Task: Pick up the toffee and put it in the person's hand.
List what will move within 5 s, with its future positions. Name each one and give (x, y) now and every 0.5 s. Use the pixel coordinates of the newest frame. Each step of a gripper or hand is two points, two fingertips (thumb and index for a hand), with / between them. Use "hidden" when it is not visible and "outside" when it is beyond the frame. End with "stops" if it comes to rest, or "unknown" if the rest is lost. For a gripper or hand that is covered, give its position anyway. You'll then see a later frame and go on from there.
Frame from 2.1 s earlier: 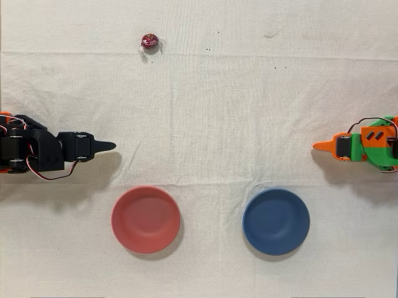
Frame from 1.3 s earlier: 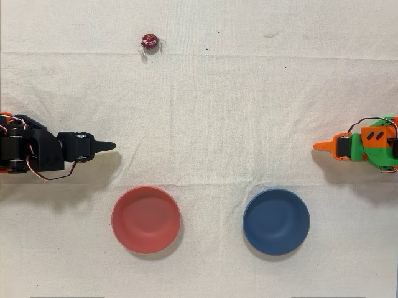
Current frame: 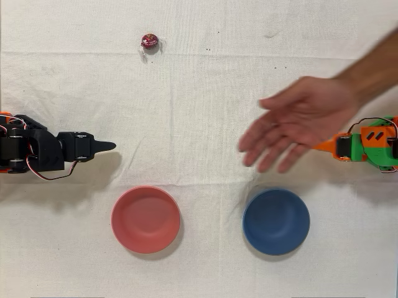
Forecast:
red wrapped toffee: (150, 42) (150, 42) (150, 42) (150, 42) (150, 42) (150, 42) (150, 42) (150, 42) (150, 41) (152, 38) (154, 33)
person's hand: (260, 102)/(240, 148) (227, 102)/(209, 147) (216, 101)/(197, 145) (213, 103)/(197, 146) (213, 101)/(200, 143) (215, 101)/(202, 144) (217, 102)/(204, 144) (216, 102)/(203, 144) (212, 101)/(200, 142) (209, 102)/(196, 142) (205, 101)/(193, 141)
gripper: (112, 145)/(112, 145) (112, 145)/(112, 145) (111, 142)/(112, 142) (120, 129)/(123, 129) (136, 106)/(144, 104) (141, 91)/(156, 87) (142, 72)/(160, 64) (147, 57)/(164, 48) (145, 48)/(162, 39) (143, 40)/(160, 30) (147, 37)/(165, 27)

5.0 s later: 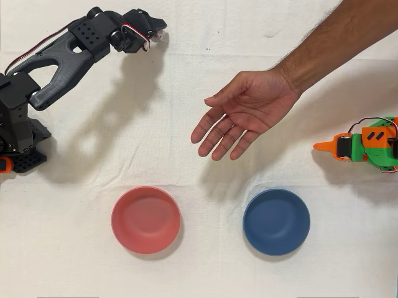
red wrapped toffee: (154, 33) (154, 30) (152, 33) (149, 39) (151, 51) (154, 62) (156, 79) (162, 96) (175, 109) (192, 120) (209, 121)
person's hand: (205, 101)/(193, 141) (205, 99)/(193, 138) (206, 97)/(194, 135) (209, 98)/(196, 135) (207, 91)/(195, 134) (204, 77)/(197, 139) (200, 75)/(194, 142) (201, 72)/(195, 146) (198, 71)/(194, 147) (194, 70)/(190, 146) (193, 70)/(189, 145)
gripper: (147, 37)/(165, 27) (143, 31)/(159, 22) (143, 31)/(158, 26) (145, 37)/(157, 34) (147, 48)/(159, 45) (149, 59)/(161, 56) (153, 74)/(165, 72) (161, 93)/(172, 93) (171, 101)/(182, 102) (192, 115)/(203, 117) (215, 116)/(226, 117)

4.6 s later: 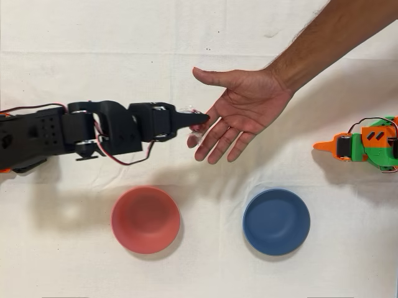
red wrapped toffee: (196, 122) (212, 121) (228, 121) (243, 120) (295, 86) hidden hidden hidden hidden hidden hidden
person's hand: (193, 70)/(190, 145) (193, 70)/(189, 145) (192, 70)/(189, 144) (194, 70)/(191, 145) (240, 54)/(244, 110) outside outside outside outside outside outside
gripper: (197, 116)/(208, 118) (219, 115)/(230, 116) (234, 113)/(244, 115) (234, 113)/(247, 115) (213, 116)/(226, 117) (159, 143)/(163, 144) (122, 147)/(122, 147) (118, 146)/(118, 146) (116, 145)/(116, 145) stops

